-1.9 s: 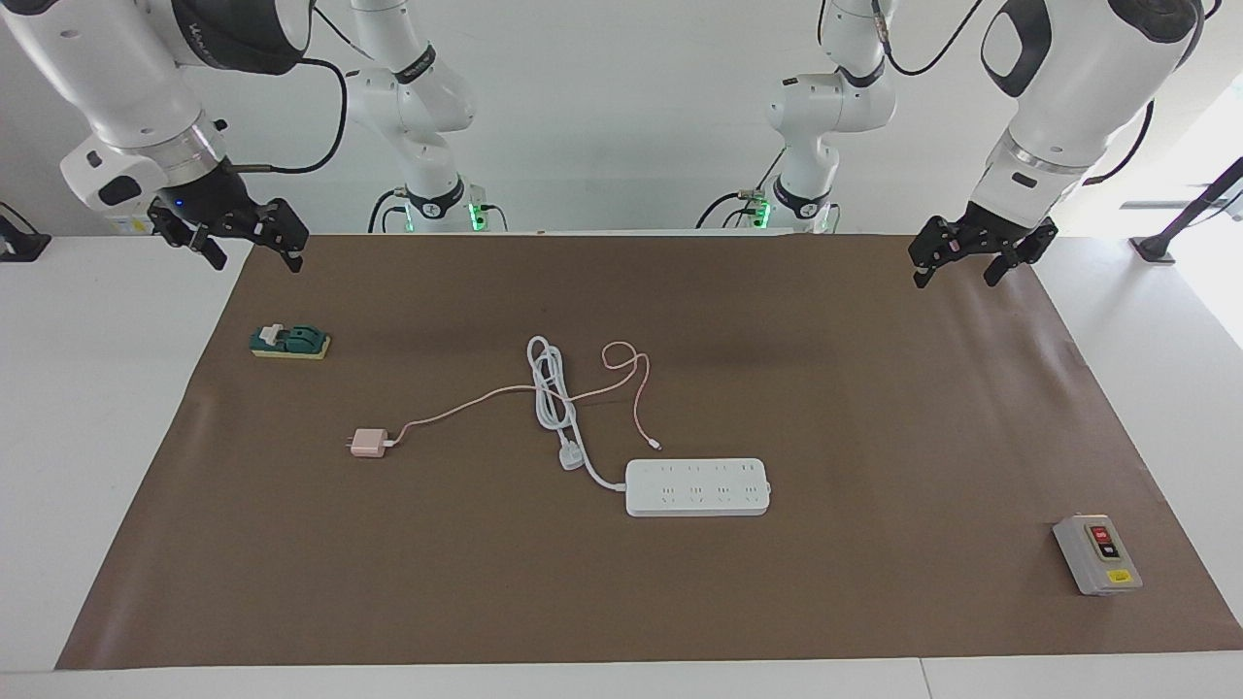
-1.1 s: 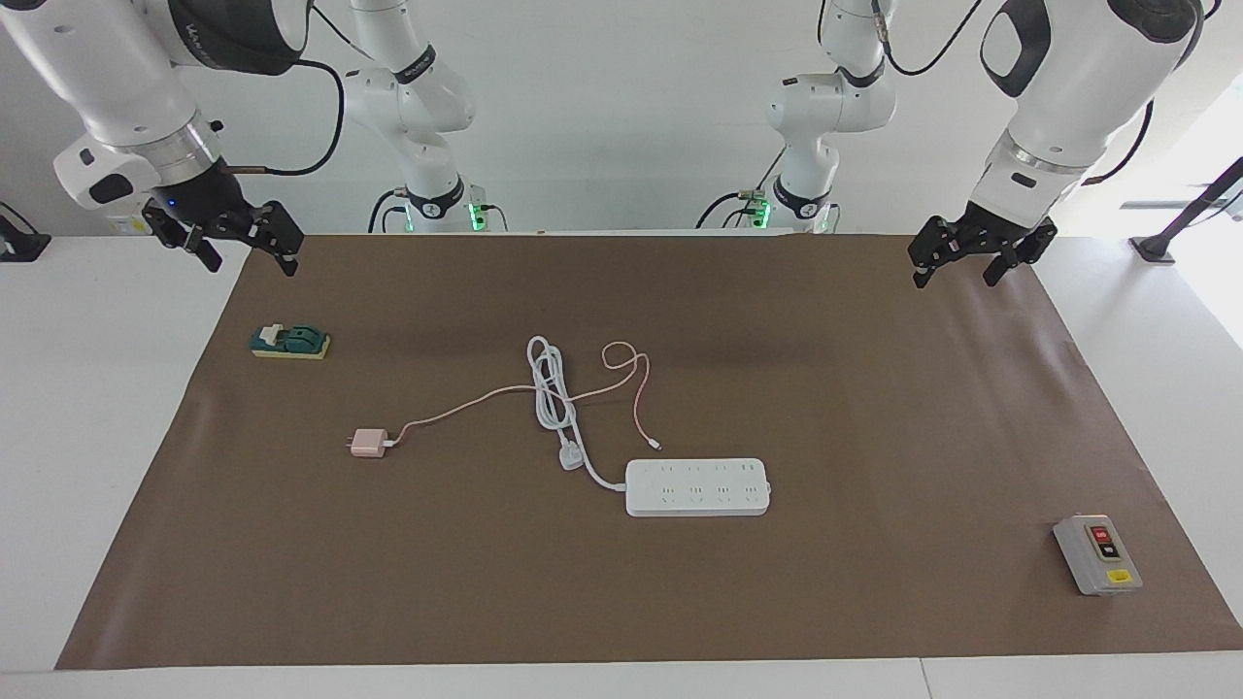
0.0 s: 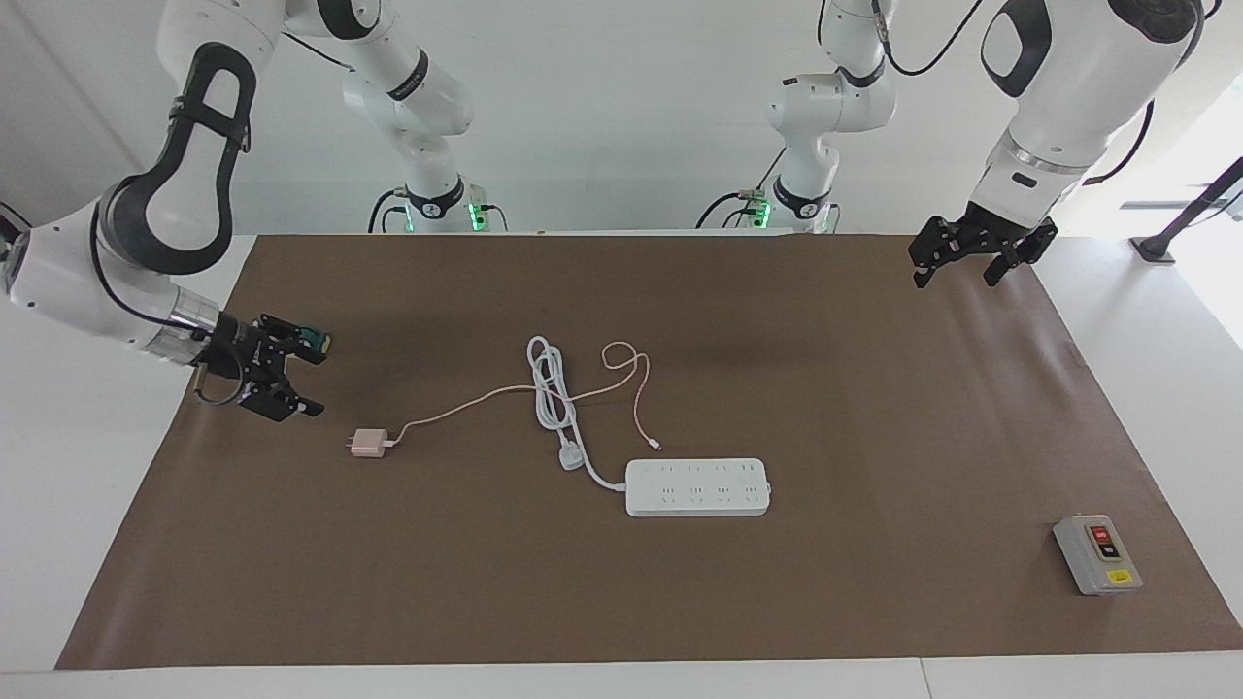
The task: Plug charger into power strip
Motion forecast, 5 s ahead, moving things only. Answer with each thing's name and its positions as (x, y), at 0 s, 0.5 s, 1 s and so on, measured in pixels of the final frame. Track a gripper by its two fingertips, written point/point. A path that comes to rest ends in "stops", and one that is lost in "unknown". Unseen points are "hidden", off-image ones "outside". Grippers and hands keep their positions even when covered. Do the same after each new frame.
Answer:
pink charger with cable: (369, 443) (369, 443) (369, 443) (369, 444) (370, 445) (384, 444) (438, 429) (602, 413) (643, 409) (680, 409) (699, 406)
robot's left gripper: (924, 282)/(989, 279) (925, 281)/(990, 278) (933, 272)/(999, 268) (895, 281)/(951, 285) (834, 332)/(860, 353) (785, 365)/(782, 399) (737, 374)/(726, 405) (726, 368)/(720, 400) (730, 376)/(723, 409) (718, 373)/(710, 406) (704, 373)/(695, 405)
robot's right gripper: (322, 361)/(321, 408) (355, 399)/(348, 449) (368, 412)/(360, 462) (368, 421)/(361, 466) (369, 437)/(365, 461) (382, 435)/(377, 461) (474, 413)/(473, 441) (595, 404)/(596, 432) (653, 400)/(654, 427) (677, 403)/(680, 430) (692, 396)/(696, 422)

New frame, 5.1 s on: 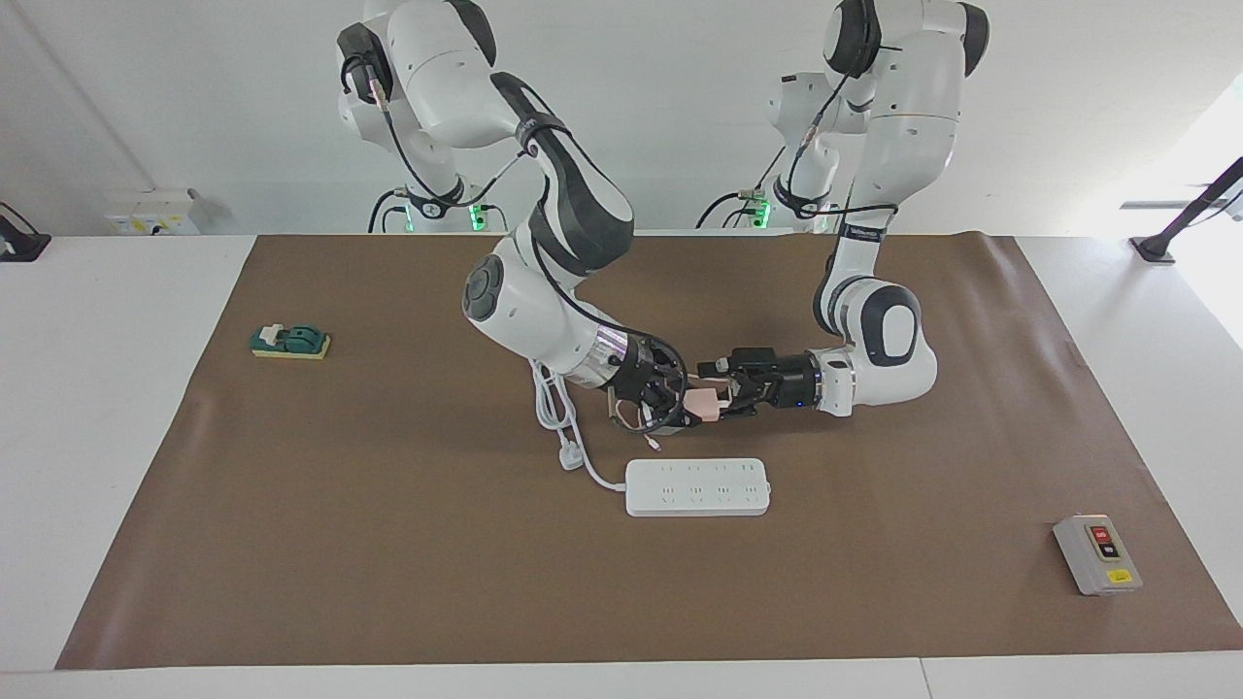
pink charger with cable: (701, 404) (700, 405) (699, 406) (699, 406) (700, 410) (726, 407) (802, 387) (892, 340) (942, 309) (968, 298) (968, 307)
robot's left gripper: (703, 374)/(695, 406) (711, 381)/(704, 413) (715, 387)/(707, 421) (711, 392)/(705, 422) (702, 402)/(700, 413) (720, 409)/(720, 421) (798, 386)/(803, 399) (894, 327)/(905, 335) (953, 292)/(968, 298) (1000, 284)/(1015, 287) (964, 299)/(980, 297)
robot's right gripper: (692, 396)/(696, 423) (690, 397)/(694, 424) (690, 398)/(693, 425) (689, 398)/(692, 425) (687, 401)/(690, 428) (682, 390)/(683, 441) (620, 383)/(612, 446) (499, 360)/(489, 421) (412, 346)/(429, 395) (312, 339)/(369, 359) (242, 314)/(315, 314)

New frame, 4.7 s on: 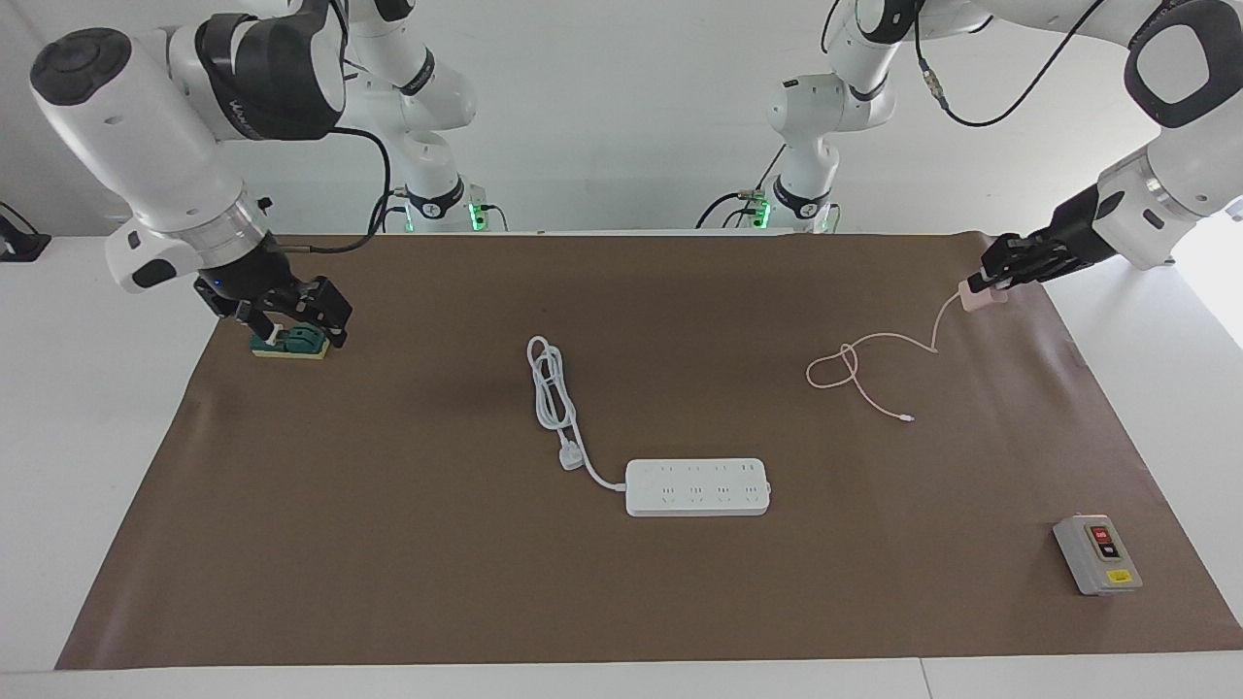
pink charger with cable: (981, 293) (957, 321) (859, 391) (787, 433) (760, 454) (755, 458) stops
robot's left gripper: (976, 285)/(993, 286) (937, 328)/(951, 321) (845, 400)/(852, 385) (790, 441)/(790, 423) (762, 462)/(760, 444) (758, 464)/(756, 446) stops
robot's right gripper: (270, 333)/(338, 340) (237, 283)/(311, 280) (243, 264)/(314, 262) stops

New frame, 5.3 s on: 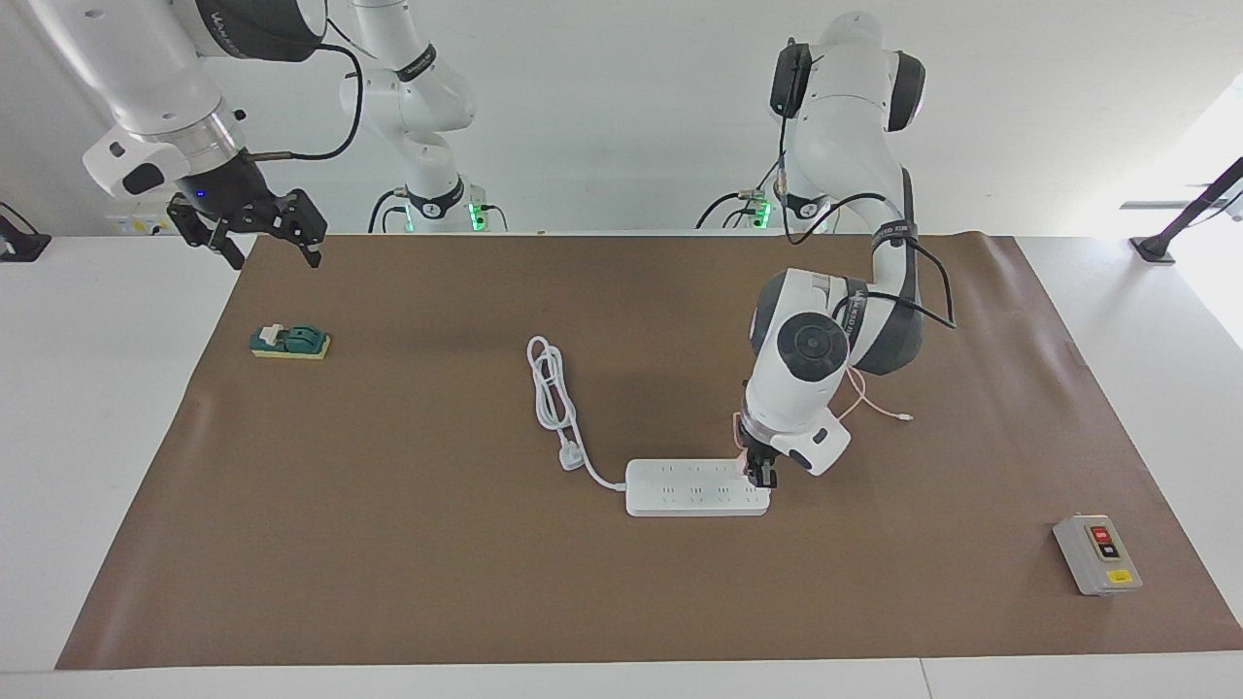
robot's left gripper: (754, 471)/(751, 453) (753, 470)/(750, 452) (752, 470)/(749, 452) (752, 470)/(749, 452) (751, 470)/(748, 453) (750, 470)/(747, 453) (750, 471)/(747, 454) (750, 472)/(747, 455) (752, 473)/(749, 455) (805, 488)/(792, 434) (893, 444)/(904, 392)

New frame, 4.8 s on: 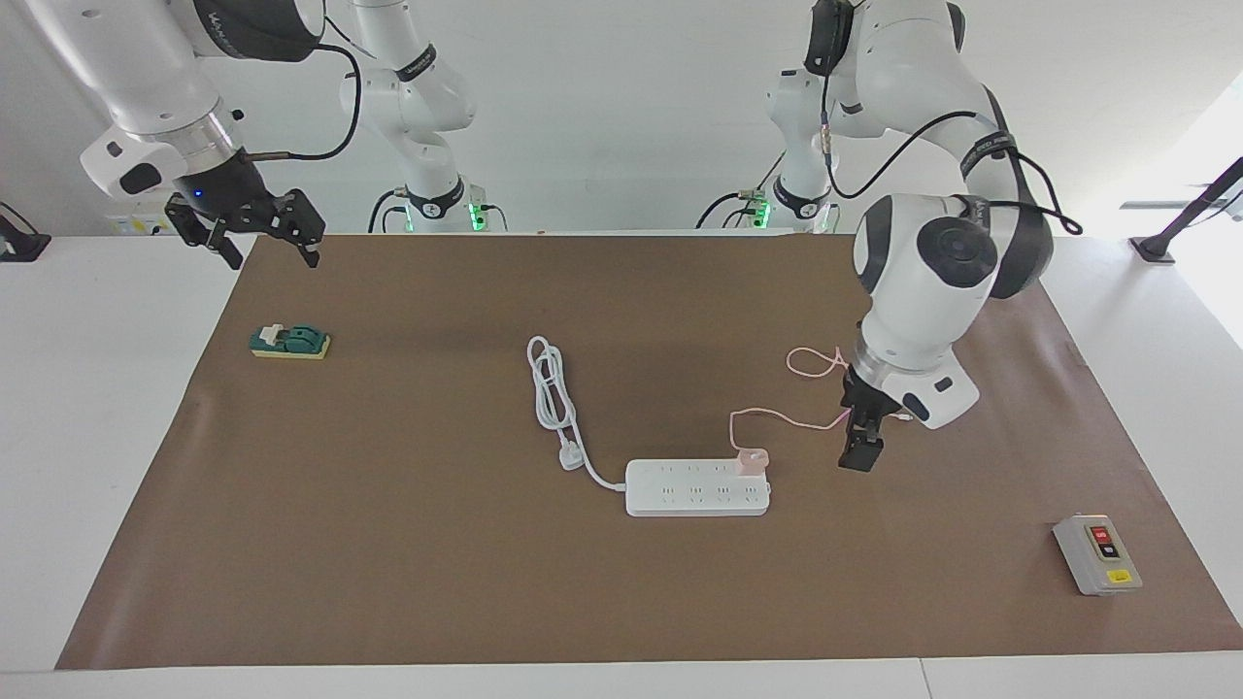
robot's left gripper: (845, 464)/(844, 409) (951, 408)/(981, 366) (1008, 306)/(1059, 284) (1008, 282)/(1061, 264) (975, 298)/(1026, 277) (967, 269)/(1021, 255) (969, 264)/(1028, 258) (994, 257)/(1052, 251) (988, 248)/(1048, 244) (946, 244)/(1009, 244) (948, 238)/(1012, 238)

